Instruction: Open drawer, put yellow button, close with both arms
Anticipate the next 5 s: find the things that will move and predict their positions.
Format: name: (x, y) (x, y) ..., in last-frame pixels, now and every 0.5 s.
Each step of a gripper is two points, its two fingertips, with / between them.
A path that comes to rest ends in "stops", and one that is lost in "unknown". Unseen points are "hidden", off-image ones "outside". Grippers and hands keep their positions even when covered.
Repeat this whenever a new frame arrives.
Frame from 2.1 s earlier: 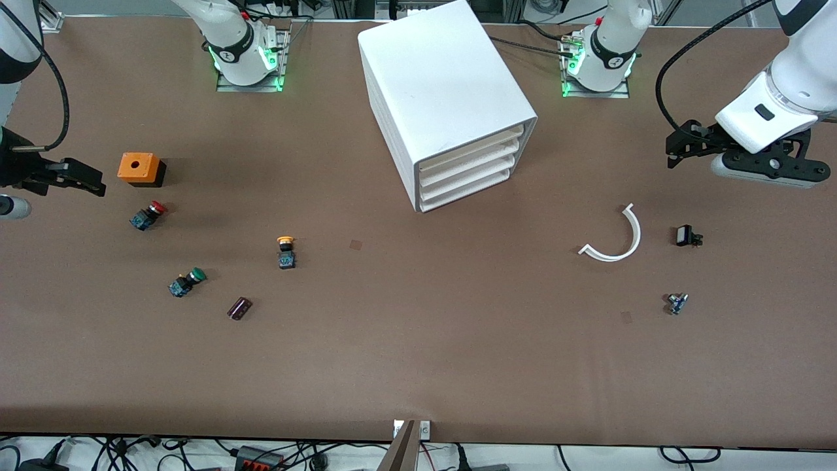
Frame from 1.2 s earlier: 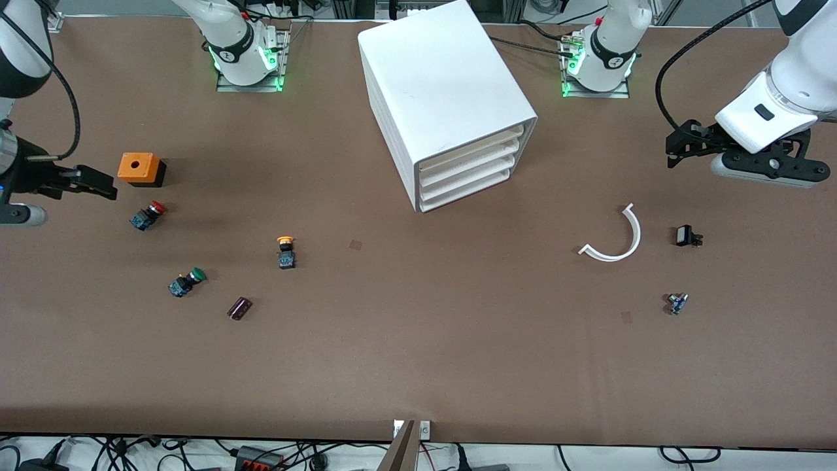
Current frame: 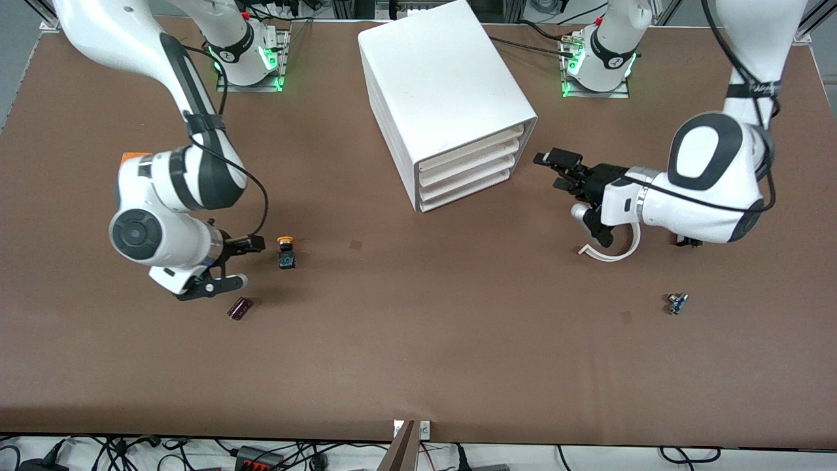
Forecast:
yellow push button: (286, 253) (286, 253) (286, 253) (286, 253) (281, 258) (280, 263) (288, 262) hidden hidden (445, 197) (475, 190)
white cabinet drawer: (450, 102) (450, 102) (450, 102) (450, 102) (451, 104) (462, 126) (474, 151) stops
robot's left gripper: (537, 158)/(555, 181) (520, 161)/(525, 182) (501, 141)/(502, 160) (494, 136)/(494, 152) (489, 140)/(489, 143) (499, 157)/(499, 161) (521, 190)/(522, 197) (547, 185)/(558, 204) (598, 191)/(626, 208) (650, 198)/(692, 214) (652, 205)/(699, 211)
robot's right gripper: (215, 256)/(254, 248) (247, 265)/(283, 259) (265, 261)/(299, 255) (273, 257)/(294, 253) (273, 266)/(289, 263) (260, 274)/(278, 271) (315, 260)/(333, 253) (376, 230)/(392, 221) (398, 220)/(414, 209) (436, 205)/(454, 196) (466, 197)/(482, 189)

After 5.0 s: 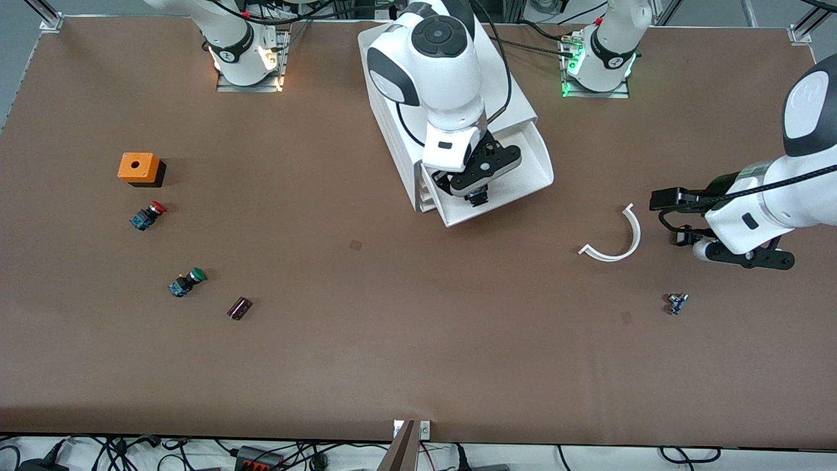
yellow push button: (475, 190) (480, 186) (481, 188) (485, 184) (485, 183) (485, 183) (485, 183) (485, 183) (480, 173) (467, 150) (461, 138)
white cabinet drawer: (476, 154) (476, 154) (476, 154) (476, 154) (476, 154) (476, 154) (476, 154) (476, 154) (470, 142) (457, 117) (450, 104)
robot's left gripper: (652, 205)/(699, 211) (650, 204)/(698, 208) (650, 203)/(698, 207) (650, 203)/(698, 207) (650, 203)/(698, 207) (641, 212)/(688, 214) (563, 232)/(604, 223) (504, 229)/(540, 219) (479, 207)/(513, 196) (462, 179)/(497, 169) (456, 167)/(492, 157)
robot's right gripper: (465, 198)/(482, 189) (470, 193)/(486, 185) (470, 197)/(485, 188) (474, 192)/(489, 183) (466, 195)/(498, 176) (427, 206)/(468, 188) (312, 260)/(359, 254) (183, 287)/(229, 286) (118, 271)/(165, 276) (53, 229)/(101, 239) (18, 201)/(69, 207)

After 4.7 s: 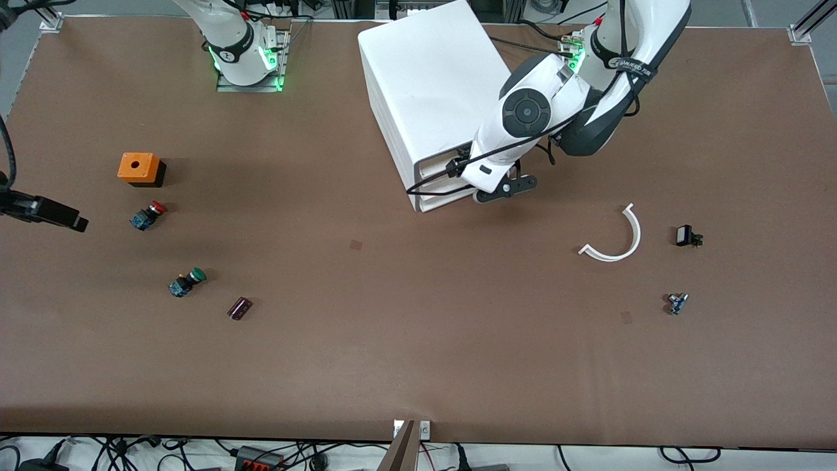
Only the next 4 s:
robot's left gripper: (458, 172)/(493, 162) (456, 166)/(491, 156) (486, 185)/(525, 176) (568, 205)/(615, 203) (656, 198)/(708, 202) (669, 172)/(720, 178) (669, 173)/(718, 180) (669, 168)/(720, 175) (665, 167)/(716, 175)
robot's right gripper: (34, 217)/(83, 226) (14, 194)/(68, 197) (24, 181)/(77, 184) (30, 161)/(82, 165) stops

